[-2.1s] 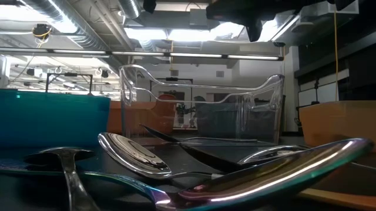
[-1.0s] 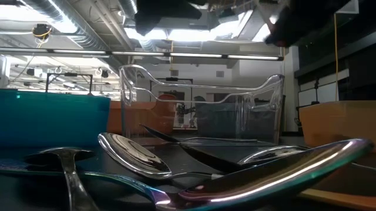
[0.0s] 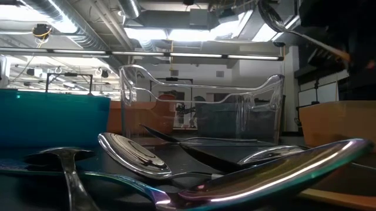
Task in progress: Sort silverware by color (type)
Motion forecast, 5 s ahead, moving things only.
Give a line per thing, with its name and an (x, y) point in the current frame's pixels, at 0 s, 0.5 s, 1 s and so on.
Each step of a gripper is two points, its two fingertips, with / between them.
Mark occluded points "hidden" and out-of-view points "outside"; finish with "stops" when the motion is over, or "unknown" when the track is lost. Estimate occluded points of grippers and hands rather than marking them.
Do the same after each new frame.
silver spoon with orange handle: (301, 35) (264, 11) (243, 2) (229, 2) (214, 1) hidden (209, 1) (209, 2) (203, 2) (198, 1) (194, 2)

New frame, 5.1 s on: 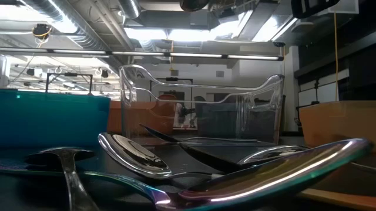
silver spoon with orange handle: (194, 2) (190, 2) (184, 2) (136, 6) (75, 28) hidden hidden hidden hidden hidden hidden
left gripper: outside outside outside (130, 15)/(135, 11) (73, 33)/(80, 34) (35, 88)/(43, 90) (20, 120)/(36, 120) (25, 94)/(51, 94) (38, 50)/(71, 50) outside outside

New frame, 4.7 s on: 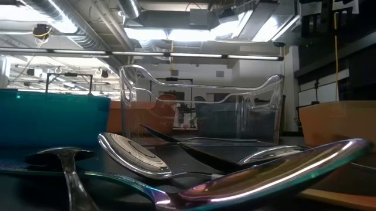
iridescent purple spoon: hidden hidden hidden hidden hidden hidden hidden (9, 62) (90, 30) (183, 22) (210, 57)
left gripper: outside outside outside outside outside outside outside outside outside (215, 26)/(219, 19) (207, 63)/(211, 59)

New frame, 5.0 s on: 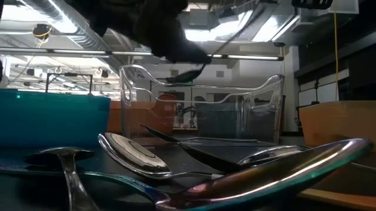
iridescent purple spoon: (210, 57) (195, 84) (197, 101) (197, 126) (197, 136) stops
left gripper: (207, 63)/(211, 59) (190, 91)/(193, 87) (188, 107)/(192, 104) (186, 116)/(192, 113) (186, 119)/(193, 116) (187, 119)/(194, 116) stops

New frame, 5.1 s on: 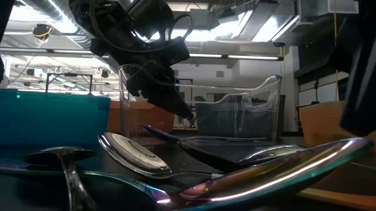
silver spoon with orange handle: (308, 159) (308, 159) (308, 159) (308, 159) (305, 159) (302, 160) (298, 159) (303, 167) (305, 171) stops
silver spoon with pale handle: (167, 165) (167, 165) (167, 165) (167, 165) (167, 165) (162, 167) stops
dark shiny metal spoon: (244, 164) (244, 164) (244, 164) (244, 164) (239, 165) (233, 165) (230, 165) stops
right gripper: (347, 129)/(373, 135) (345, 155)/(373, 161) (344, 171)/(373, 173) (348, 177)/(373, 181) (352, 175)/(370, 179) (352, 174)/(368, 177) (338, 143)/(360, 146) (346, 151)/(369, 154) (356, 164)/(374, 167) (357, 178)/(375, 181) (353, 187)/(375, 189)

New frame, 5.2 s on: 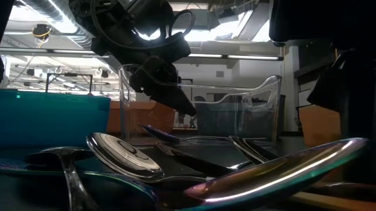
silver spoon with orange handle: (305, 171) (308, 171) (322, 168) (335, 165) (343, 148) (346, 121) (349, 94) (287, 72) (209, 52) (178, 55) (162, 28)
left gripper: (192, 116)/(197, 113) (192, 116)/(197, 113) (192, 116)/(197, 113) (192, 116)/(197, 113) (183, 98)/(194, 92) (169, 68)/(190, 57) (154, 38)/(186, 22) outside outside outside outside
right gripper: (352, 188)/(375, 190) (361, 190)/(375, 192) outside outside outside outside outside outside (204, 53)/(209, 54) (176, 56)/(180, 57) (153, 25)/(159, 26)

